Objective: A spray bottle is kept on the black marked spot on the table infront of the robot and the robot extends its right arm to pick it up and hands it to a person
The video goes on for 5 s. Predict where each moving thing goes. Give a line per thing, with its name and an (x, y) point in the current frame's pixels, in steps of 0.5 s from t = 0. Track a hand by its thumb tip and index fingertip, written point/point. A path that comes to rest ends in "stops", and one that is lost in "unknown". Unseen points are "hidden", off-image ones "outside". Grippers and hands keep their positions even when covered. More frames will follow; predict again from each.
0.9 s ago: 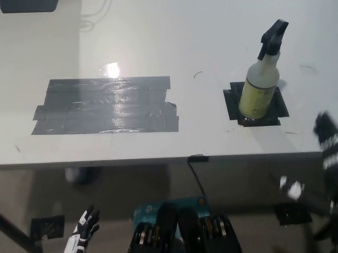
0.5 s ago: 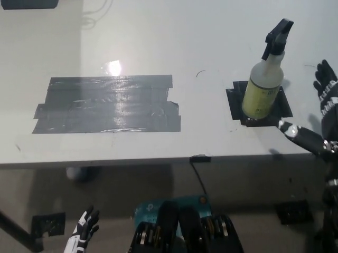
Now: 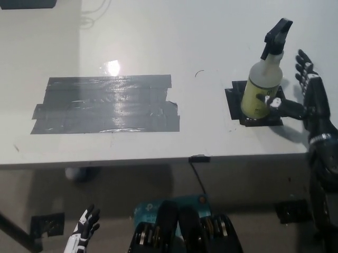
spray bottle with yellow-green label: (264, 79) (264, 79) (264, 79) (271, 60) (269, 49) (202, 59) (172, 73) hidden hidden hidden hidden
left robot hand: (93, 205)/(99, 210) (93, 202)/(100, 207) (95, 202)/(101, 207) (97, 197)/(102, 201) (98, 198)/(104, 202) (99, 199)/(105, 204) (100, 199)/(105, 203) (99, 200)/(104, 205) (99, 200)/(105, 205) (100, 196)/(106, 201) (101, 192)/(106, 198)
right robot hand: (257, 96)/(300, 50) (245, 95)/(283, 53) (241, 110)/(271, 73) (247, 75)/(278, 62) (250, 57)/(283, 46) (186, 73)/(215, 54) (157, 91)/(186, 77) (168, 87)/(194, 57) (199, 104)/(226, 53) (230, 183)/(256, 131) (231, 222)/(254, 177)

